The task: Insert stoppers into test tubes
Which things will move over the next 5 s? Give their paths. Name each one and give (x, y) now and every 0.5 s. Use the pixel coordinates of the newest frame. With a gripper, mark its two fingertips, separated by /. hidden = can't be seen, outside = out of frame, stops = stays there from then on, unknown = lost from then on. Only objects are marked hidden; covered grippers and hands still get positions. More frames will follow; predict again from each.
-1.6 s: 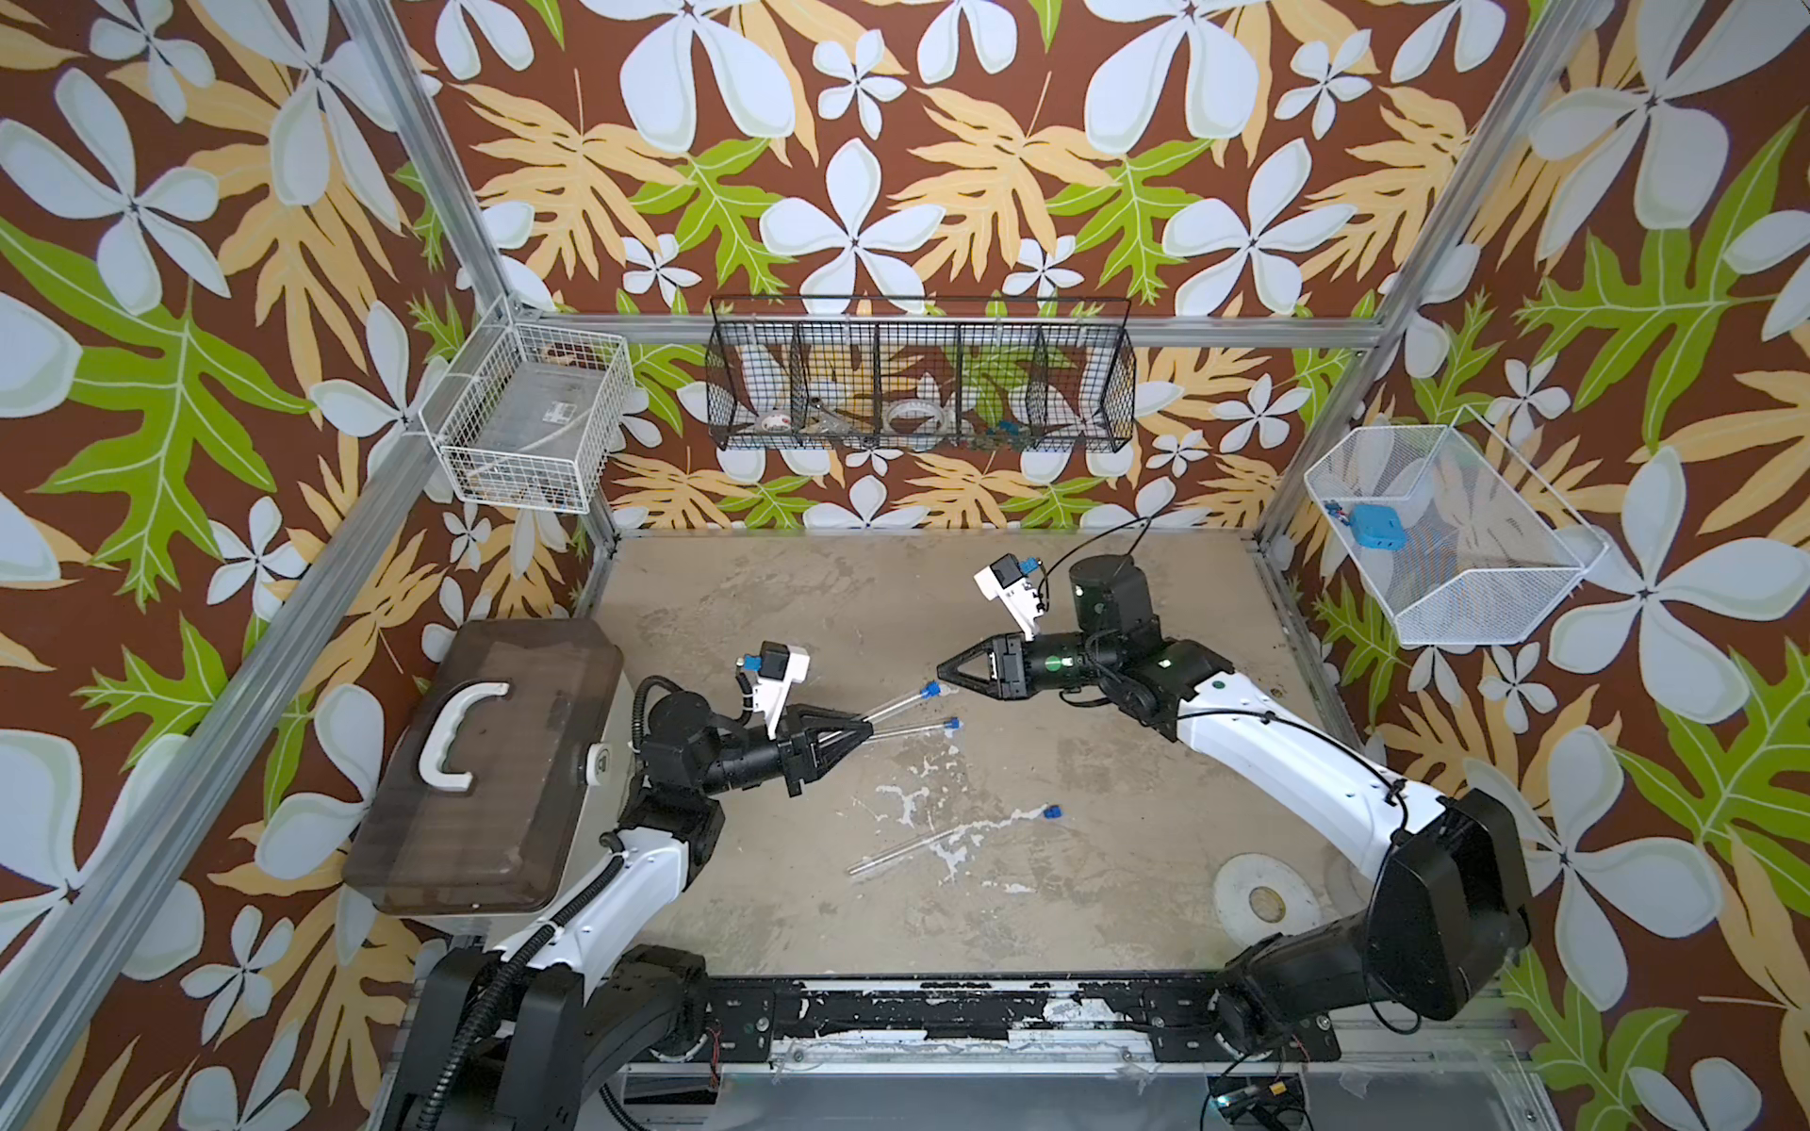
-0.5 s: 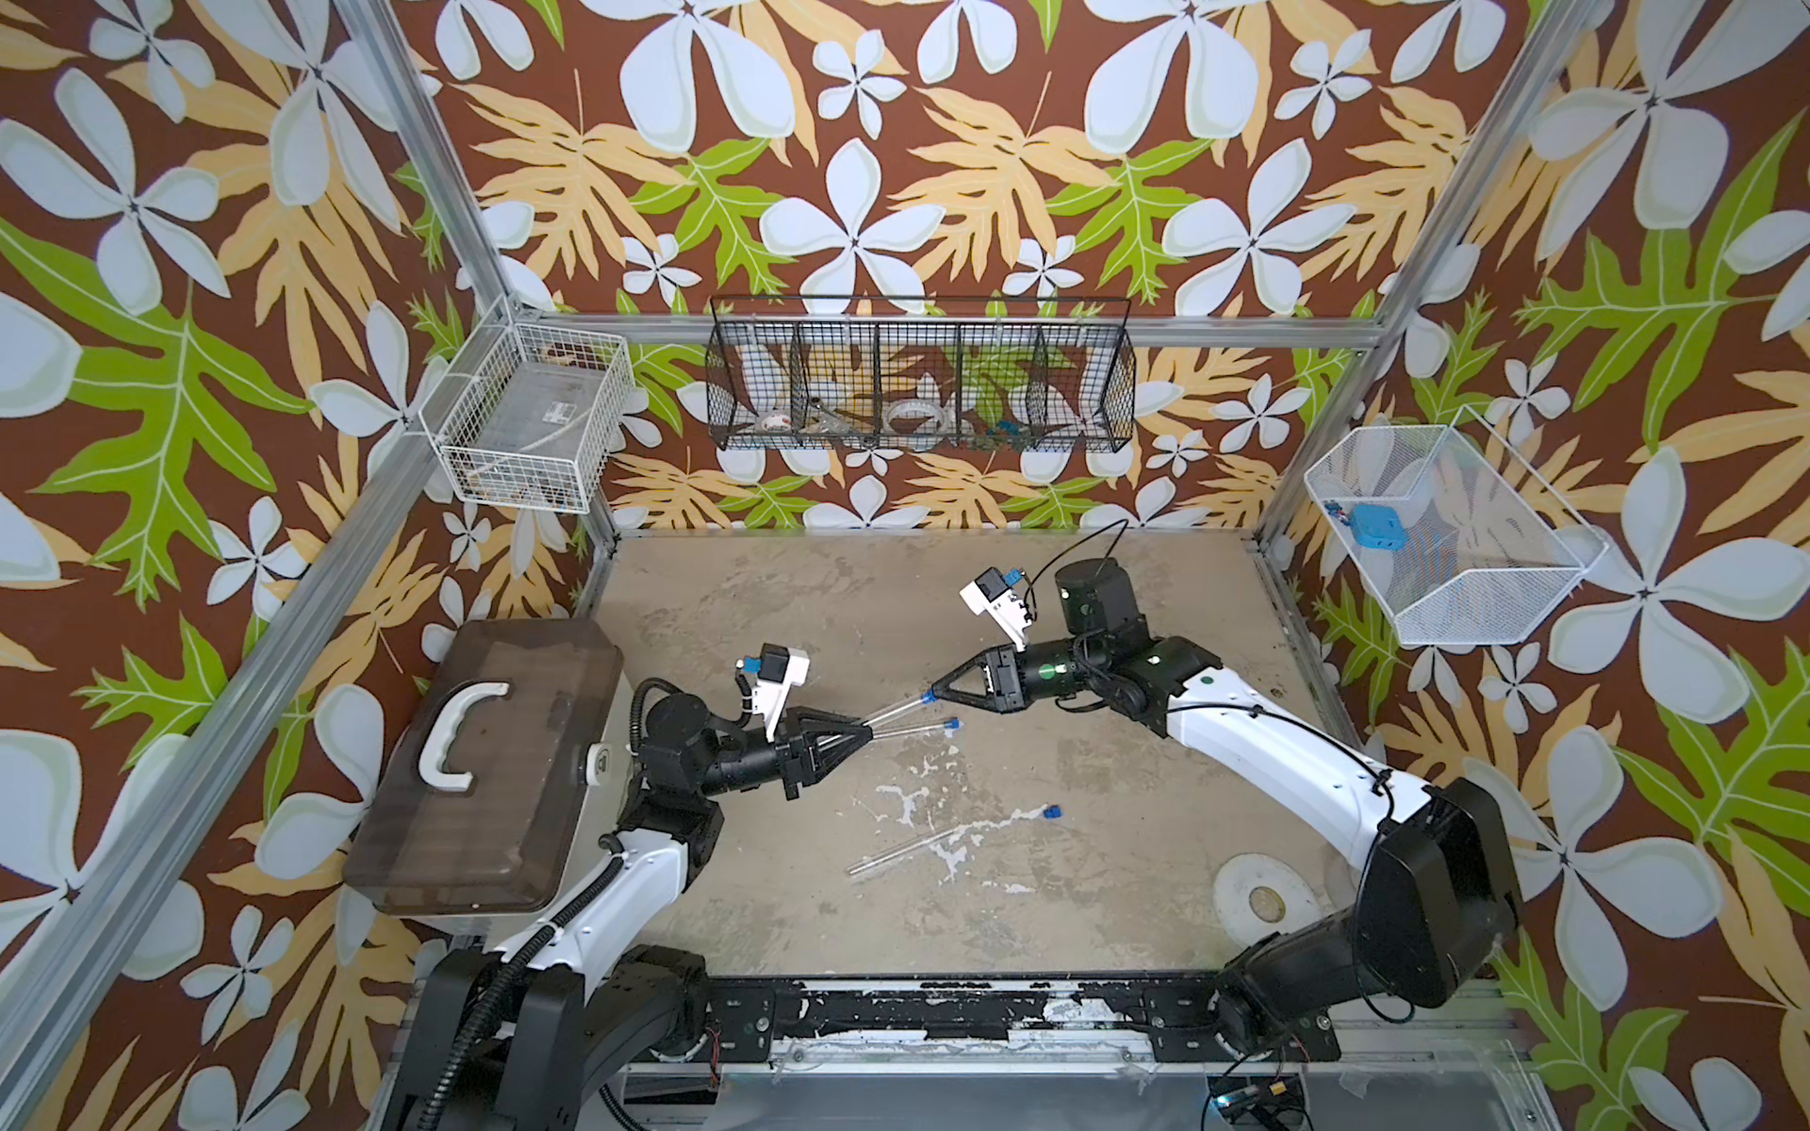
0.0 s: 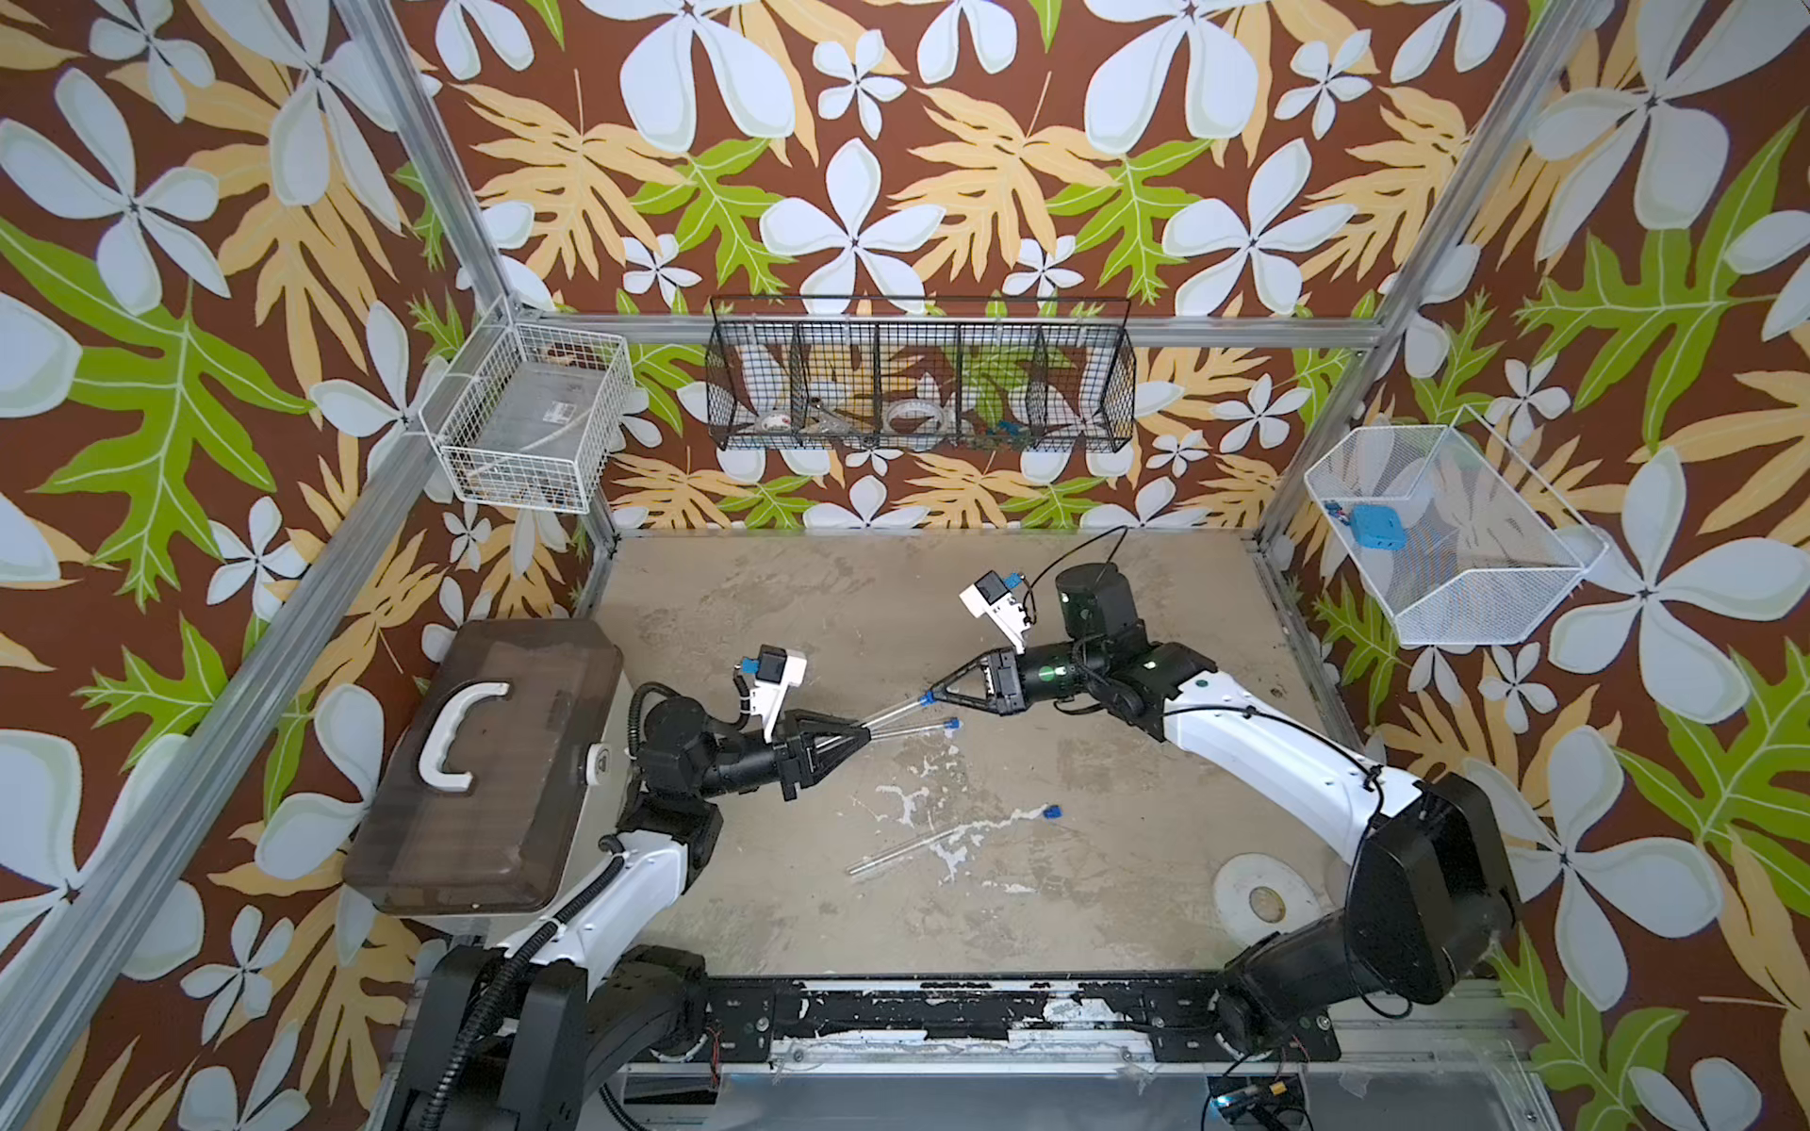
clear test tube: (877, 718) (874, 716) (872, 713) (876, 704) (892, 705) (919, 727) (920, 735) (922, 743) (907, 729) (890, 711) (888, 713)
blue stopper: (928, 696) (925, 690) (923, 684) (927, 677) (945, 688) (976, 721) hidden hidden hidden hidden hidden
robot's left gripper: (867, 728)/(869, 733) (866, 726)/(868, 731) (864, 720)/(867, 725) (869, 709)/(872, 714) (884, 701)/(888, 701) (914, 737)/(918, 738) (924, 757)/(927, 759) (924, 756)/(927, 759) (875, 736)/(903, 763) (784, 670)/(839, 691) (772, 669)/(832, 690)
robot's right gripper: (931, 695)/(932, 695) (925, 692)/(926, 692) (921, 685)/(921, 685) (978, 656)/(985, 652) (1043, 714)/(1065, 689) (993, 760)/(999, 712) (970, 754)/(968, 717) (968, 749)/(967, 741) (966, 739)/(966, 730) (931, 697)/(930, 687) (930, 714)/(928, 701)

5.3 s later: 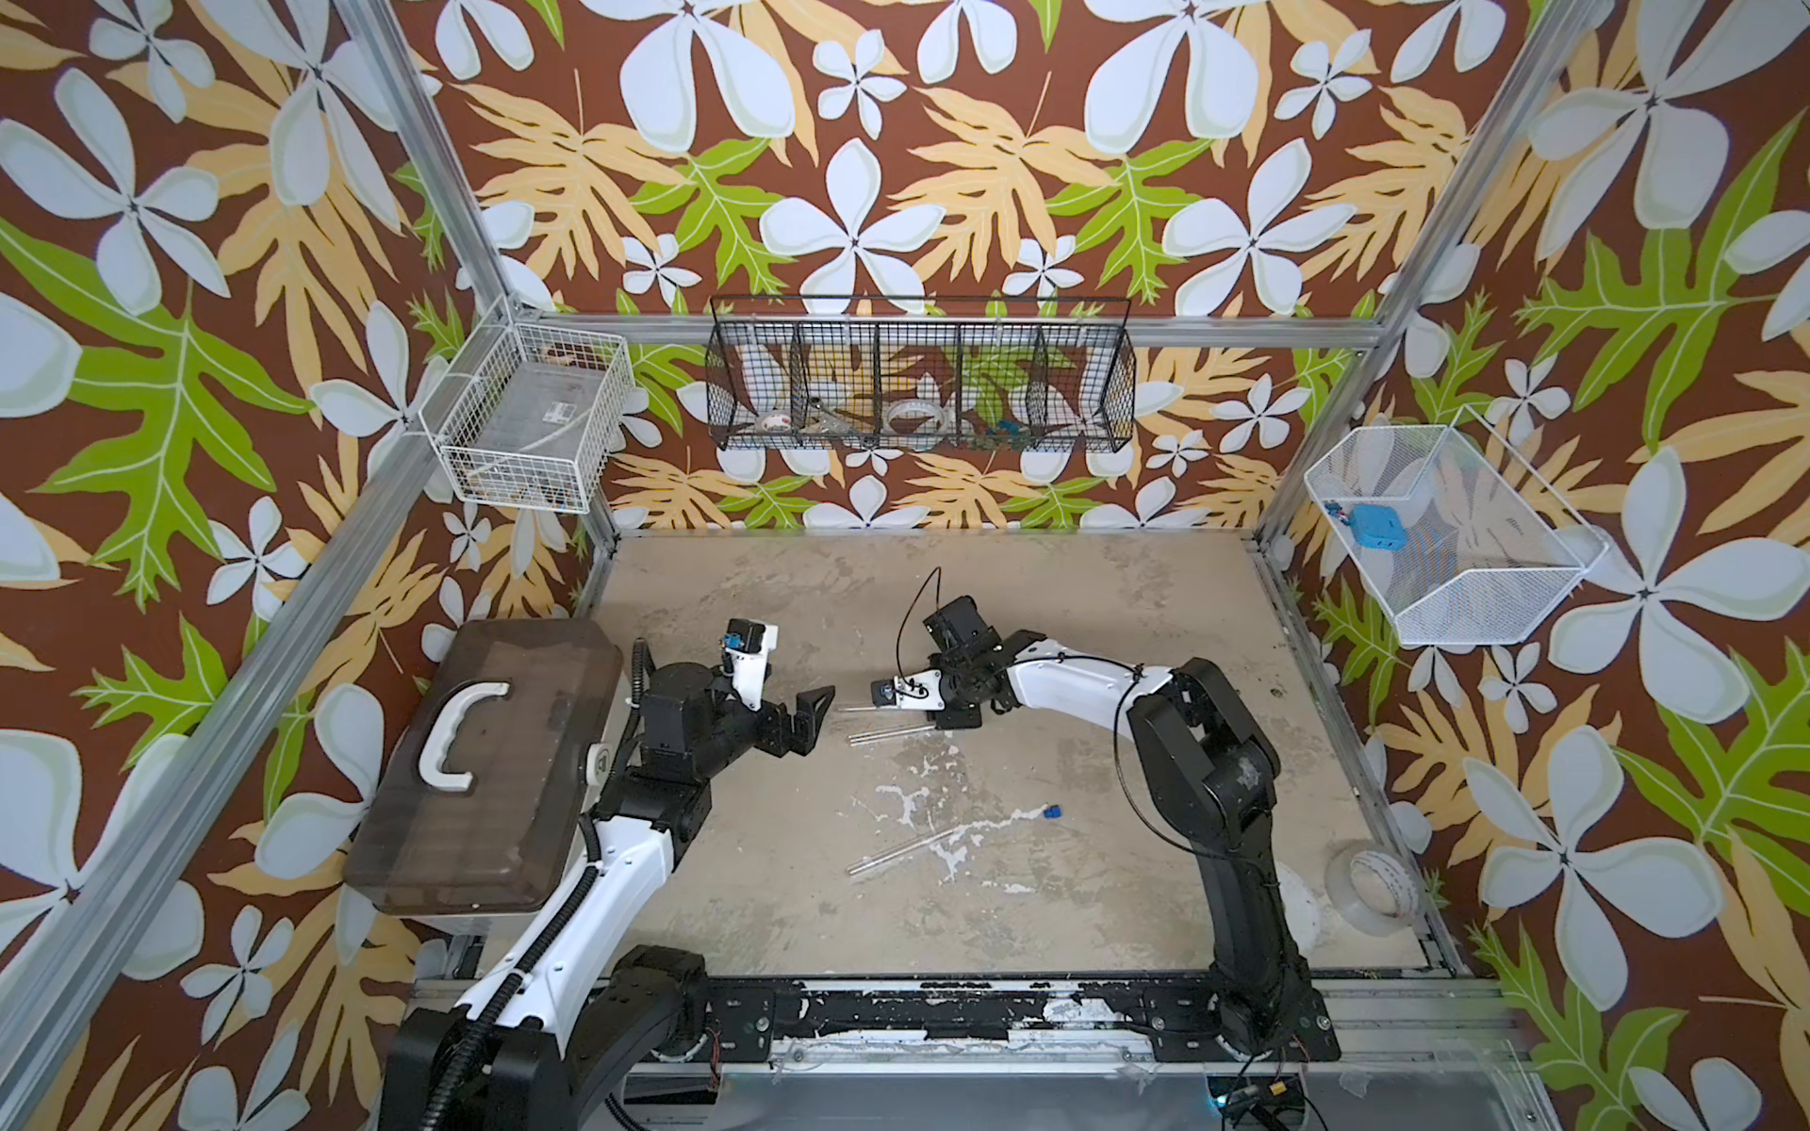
clear test tube: (902, 854) (902, 854) (902, 854) (902, 854) (902, 854) (902, 854) (901, 852) (902, 845) (911, 822) (914, 804) (916, 800)
robot's left gripper: (772, 669)/(833, 690) (772, 672)/(834, 694) (770, 672)/(831, 694) (770, 674)/(831, 695) (771, 674)/(832, 695) (770, 673)/(831, 695) (770, 673)/(831, 694) (770, 674)/(831, 695) (806, 701)/(854, 731) (870, 748)/(892, 786) (905, 782)/(918, 810)
robot's right gripper: (929, 714)/(927, 695) (945, 703)/(943, 673) (958, 826)/(944, 769) (942, 857)/(930, 815) (942, 860)/(931, 824) (940, 854)/(934, 829) (938, 848)/(934, 833) (937, 845)/(934, 834) (955, 818)/(953, 805) (951, 796)/(948, 783) (946, 792)/(944, 779)

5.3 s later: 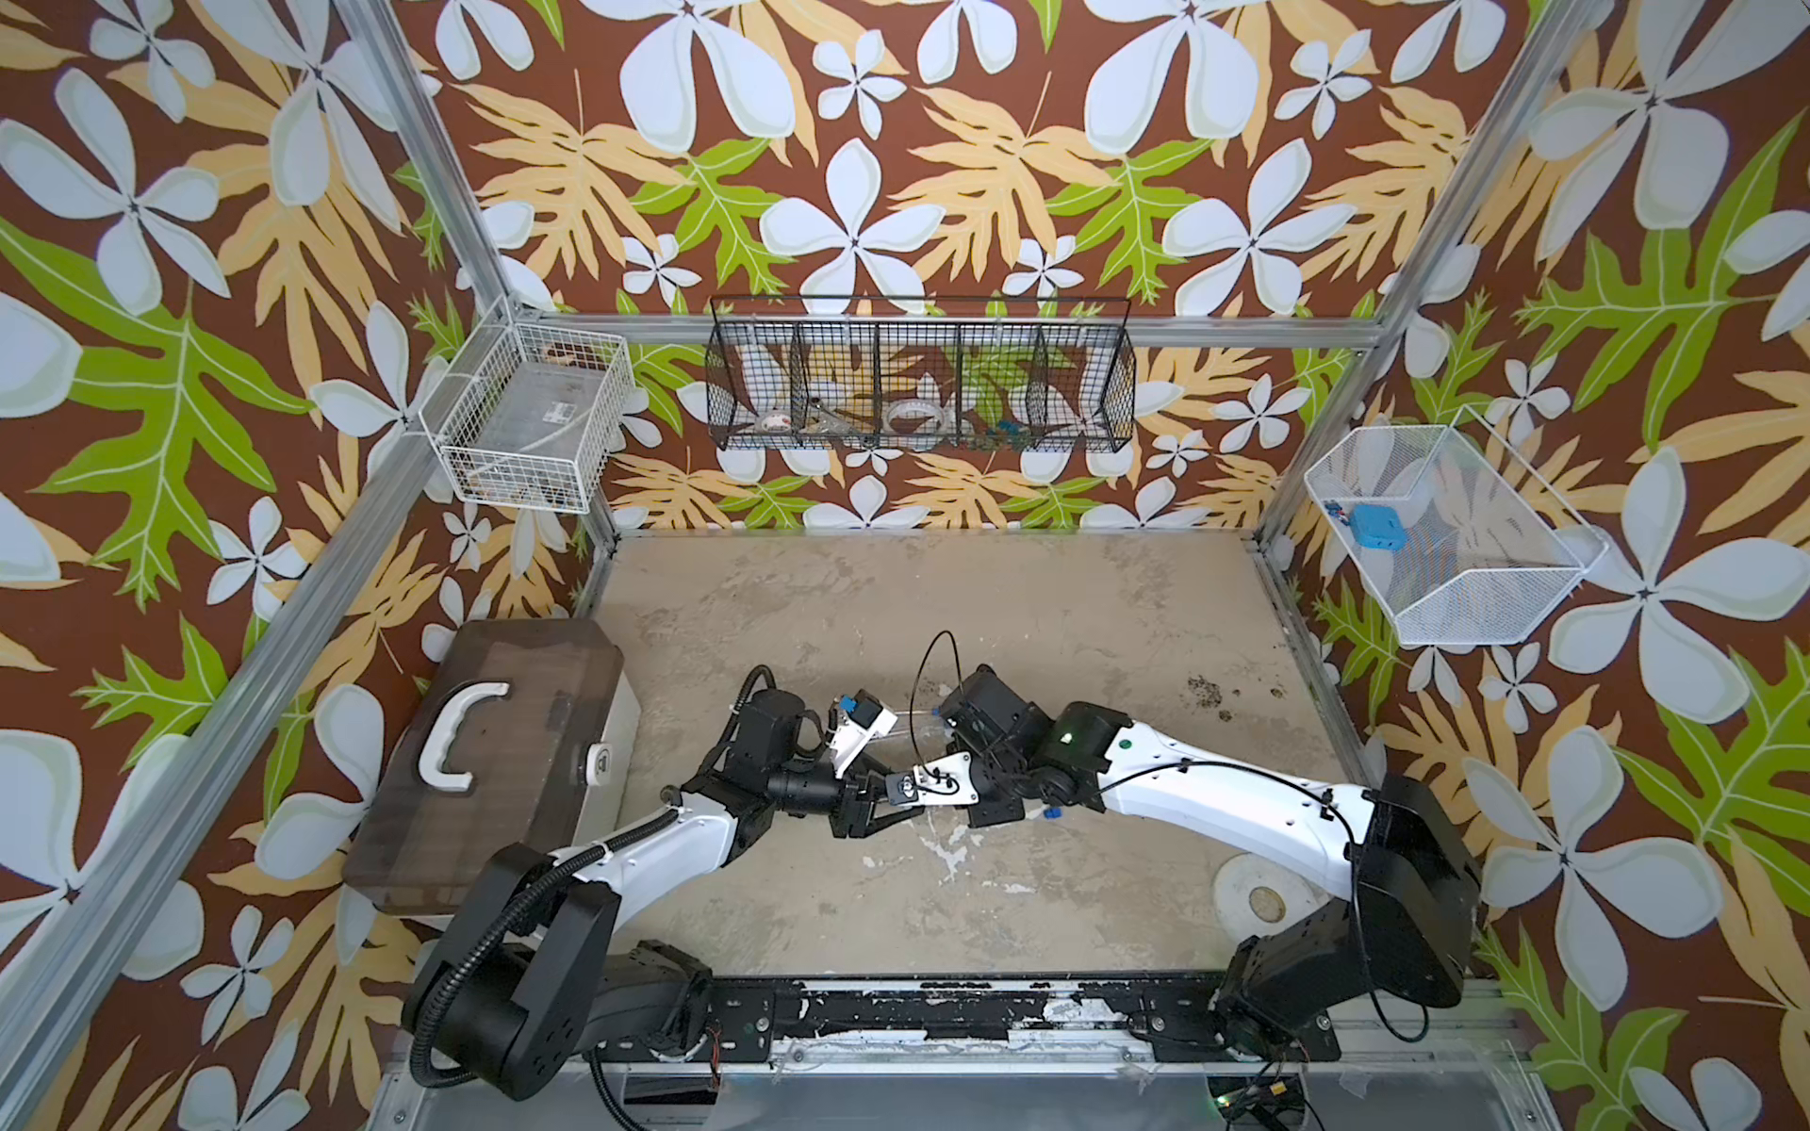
clear test tube: (916, 800) (916, 798) (916, 797) (916, 797) (901, 766) (879, 734) (860, 710) stops
robot's left gripper: (915, 790)/(924, 808) (918, 787)/(923, 794) (917, 785)/(921, 791) (917, 787)/(921, 793) (910, 775)/(914, 782) (843, 710)/(850, 714) stops
robot's right gripper: (950, 792)/(948, 780) (952, 794)/(950, 781) (952, 793)/(949, 780) (952, 793)/(949, 780) (964, 806)/(957, 758) (1044, 828)/(1044, 787) (1054, 829)/(1054, 790) (1055, 829)/(1054, 799) stops

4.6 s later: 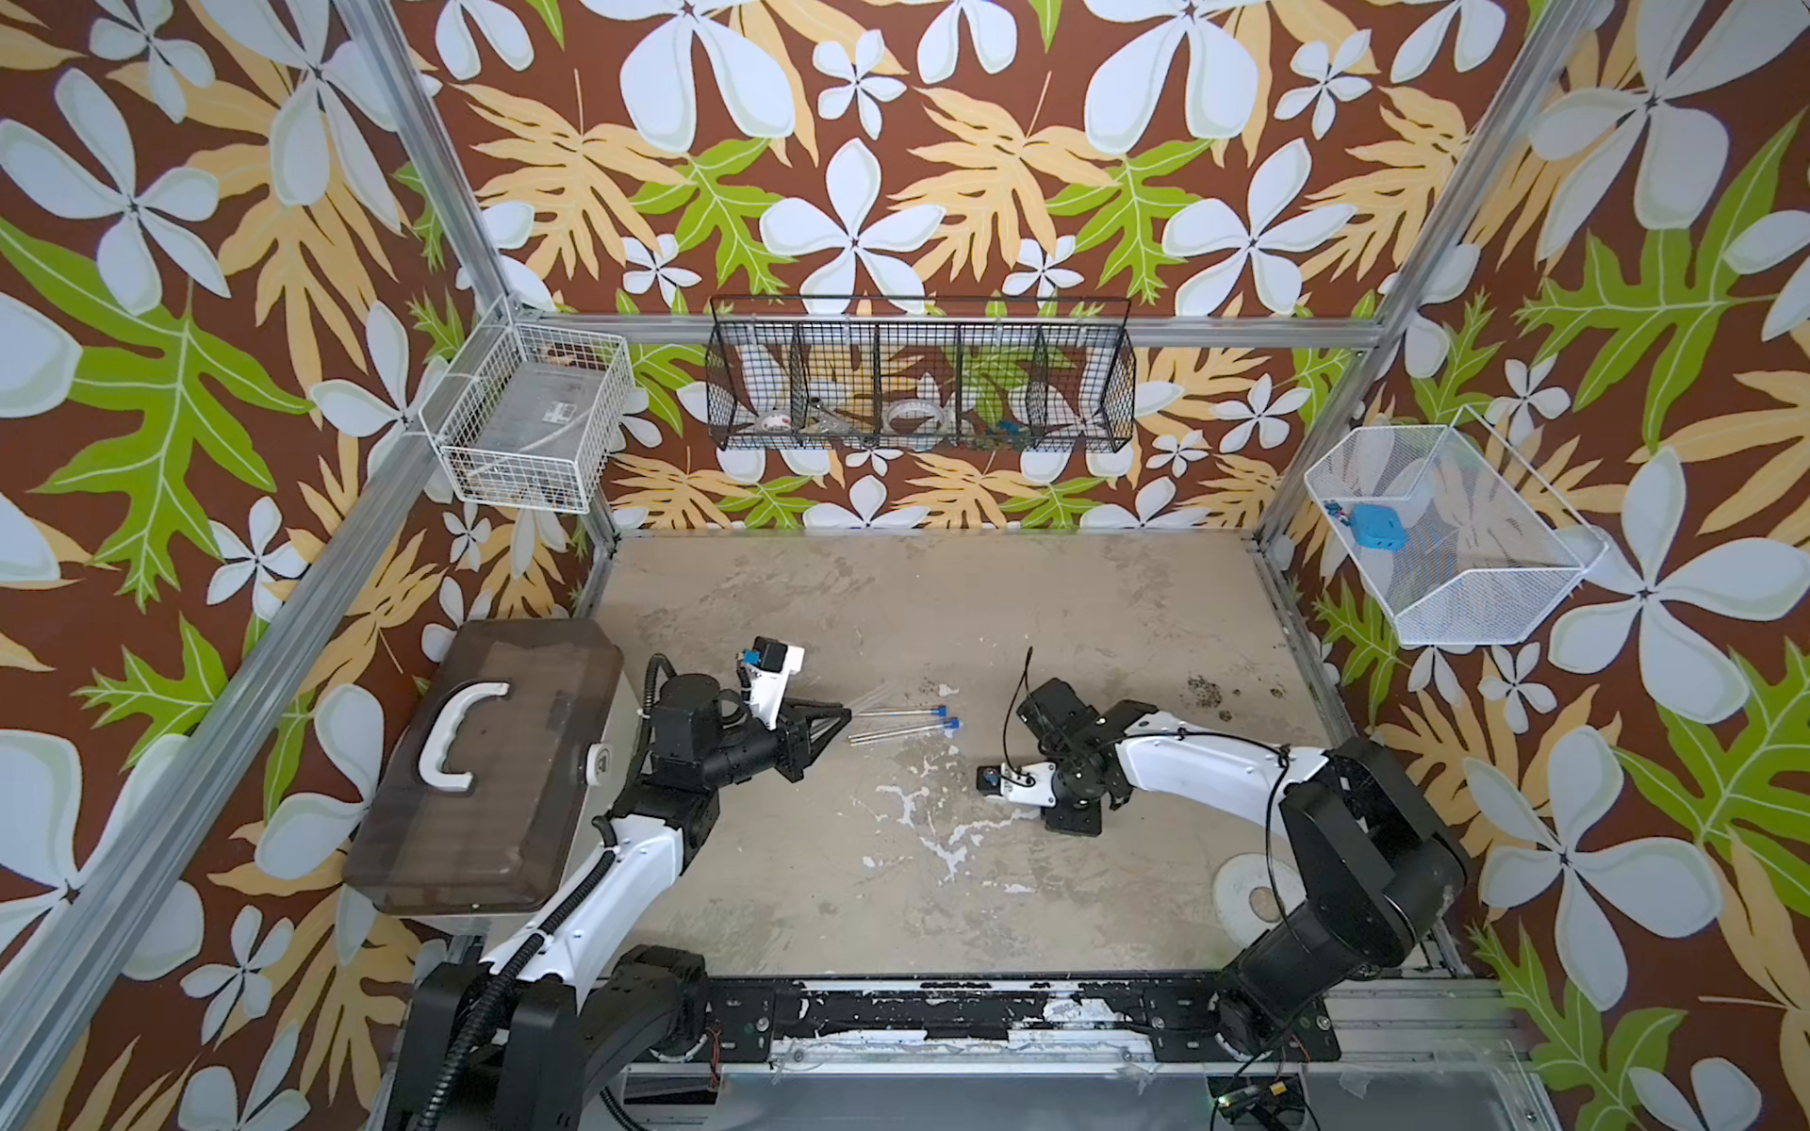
clear test tube: (860, 710) (862, 712) (883, 737) (906, 762) (918, 773) (924, 779) (926, 784) (928, 784) (909, 760) (886, 729) (876, 715)
robot's left gripper: (842, 710)/(849, 714) (842, 710)/(849, 714) (864, 737)/(869, 741) (891, 761)/(895, 766) (904, 774)/(907, 780) (908, 778)/(910, 784) (913, 783)/(916, 789) (915, 784)/(917, 790) (888, 754)/(891, 760) (857, 711)/(860, 715) (858, 716)/(861, 721)
robot's right gripper: (1055, 821)/(1055, 804) (1054, 817)/(1055, 806) (1026, 772)/(1026, 764) (997, 758)/(997, 749) (990, 770)/(988, 761) (986, 777)/(984, 767) (985, 788)/(983, 778) (972, 795)/(966, 764) (990, 791)/(986, 741) (969, 670)/(984, 652) (945, 656)/(953, 656)

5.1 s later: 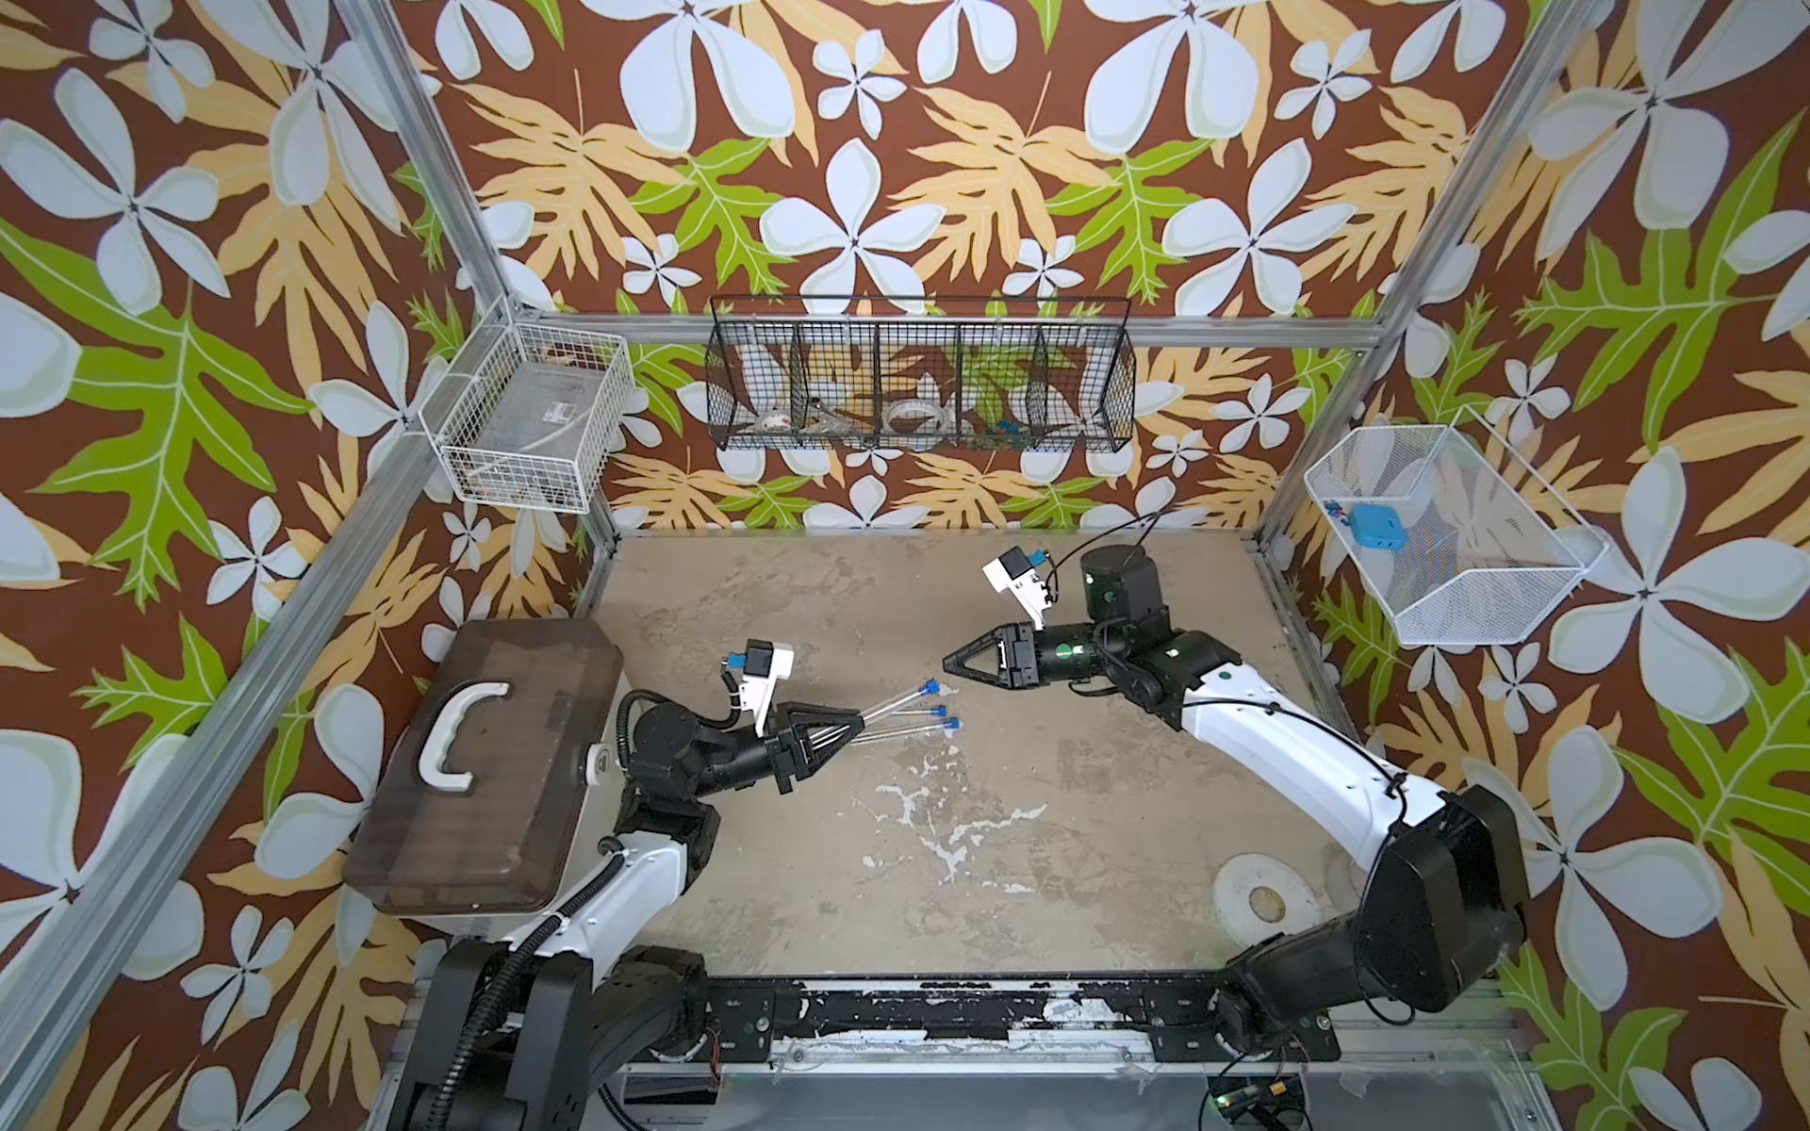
robot's right gripper: (945, 664)/(952, 665) (938, 680)/(943, 681) (933, 687)/(937, 688) (935, 692)/(937, 693) (933, 696)/(934, 696) (931, 698)/(931, 698) (929, 700)/(929, 700) (945, 692)/(946, 692) stops

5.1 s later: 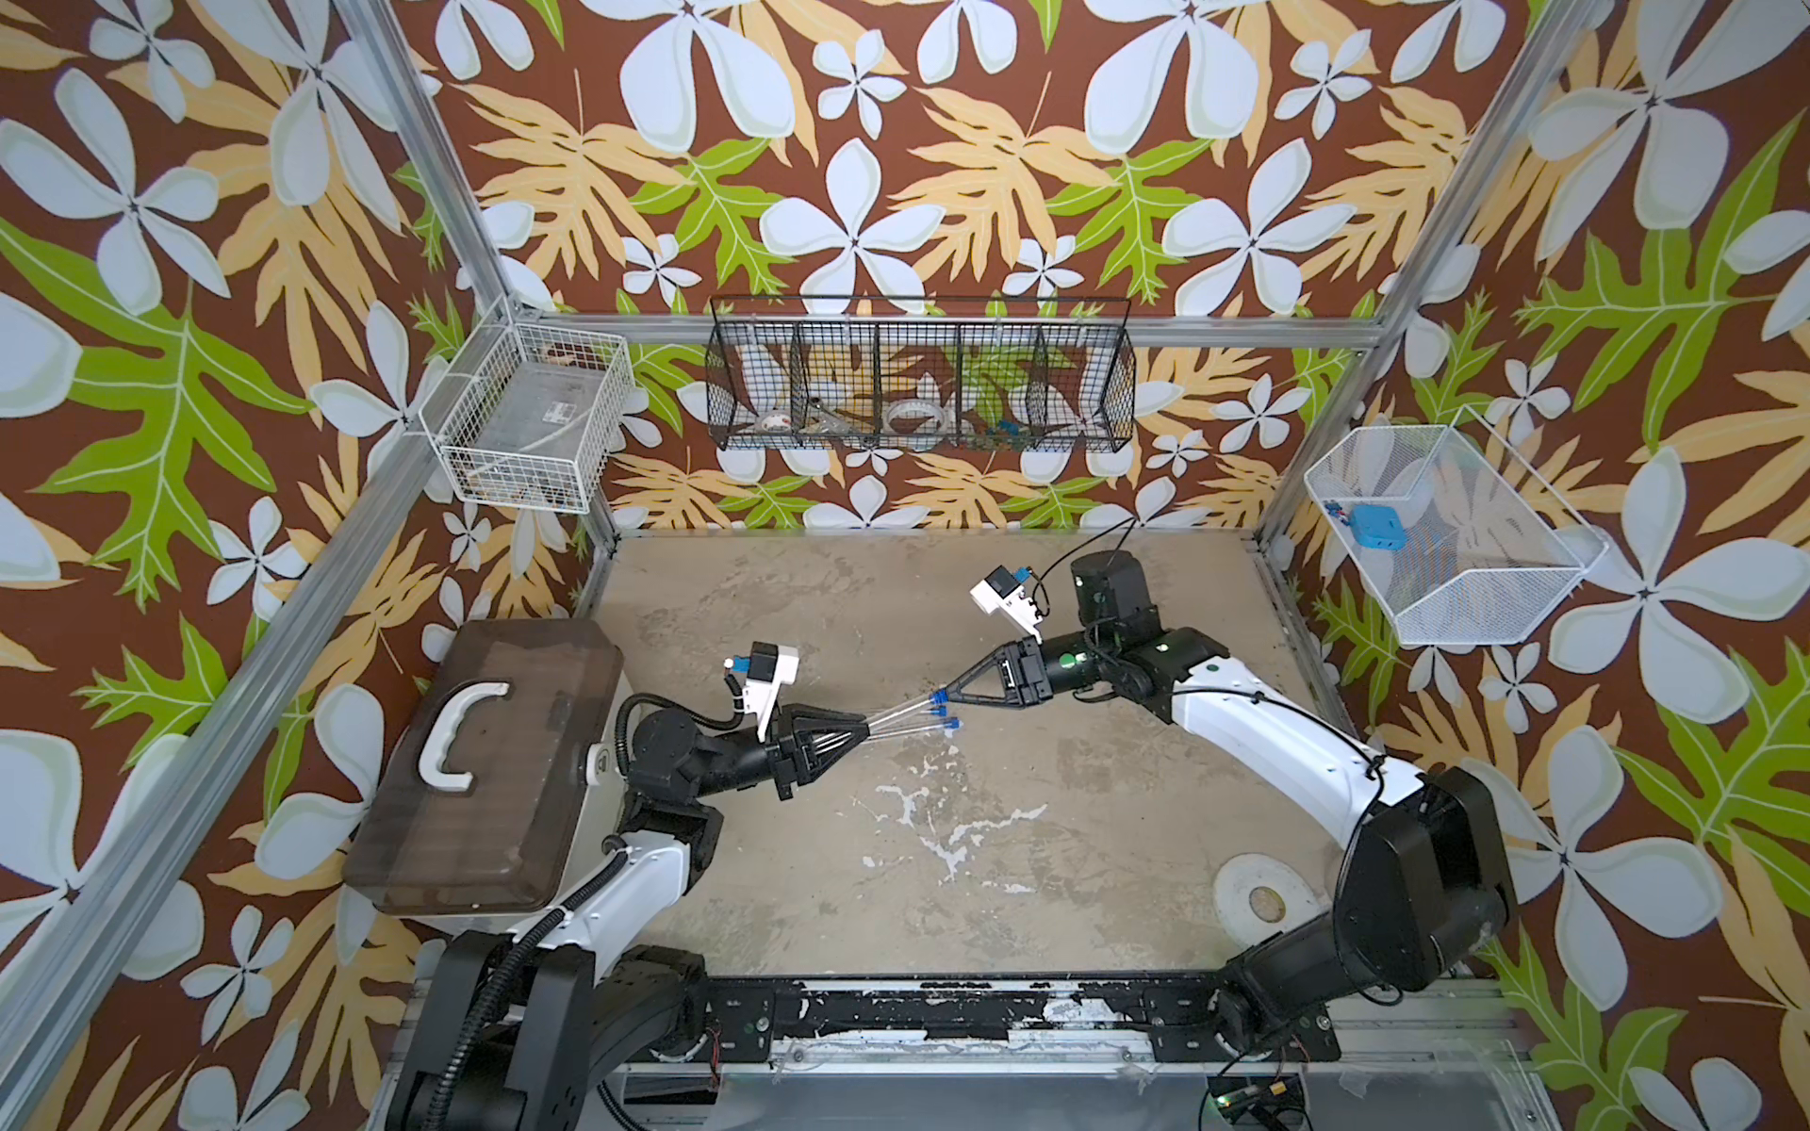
clear test tube: (882, 718) (882, 721) (879, 724) (879, 724) (877, 724) (874, 721) (868, 715) (864, 691) (863, 676) (865, 680) (871, 693)
blue stopper: (936, 696) (936, 698) (936, 707) (933, 707) (931, 707) (928, 701) (922, 693) (915, 665) (914, 644) (916, 648) (922, 664)
robot's left gripper: (865, 722)/(867, 729) (865, 722)/(867, 729) (865, 723)/(867, 730) (864, 722)/(866, 729) (864, 722)/(866, 728) (862, 719)/(864, 725) (860, 714)/(862, 720) (853, 694)/(854, 699) (854, 680)/(856, 684) (856, 685)/(857, 689) (860, 696)/(861, 702)
robot's right gripper: (947, 693)/(948, 694) (946, 694)/(947, 695) (939, 702)/(939, 703) (933, 705)/(934, 706) (931, 707)/(931, 707) (928, 702)/(928, 702) (920, 696)/(920, 696) (911, 668)/(911, 668) (907, 645)/(907, 645) (909, 653)/(909, 653) (920, 667)/(921, 666)

